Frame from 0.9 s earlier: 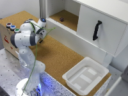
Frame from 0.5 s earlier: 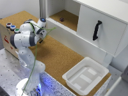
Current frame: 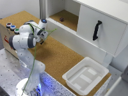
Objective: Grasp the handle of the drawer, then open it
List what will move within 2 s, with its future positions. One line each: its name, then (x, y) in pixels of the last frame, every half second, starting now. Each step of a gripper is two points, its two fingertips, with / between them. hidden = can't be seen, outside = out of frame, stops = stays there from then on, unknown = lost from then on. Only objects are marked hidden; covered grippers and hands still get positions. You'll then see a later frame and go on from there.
gripper: (40, 38)/(39, 37) (42, 39)/(40, 38) (44, 40)/(43, 39) (46, 42)/(45, 40) (48, 43)/(47, 42)

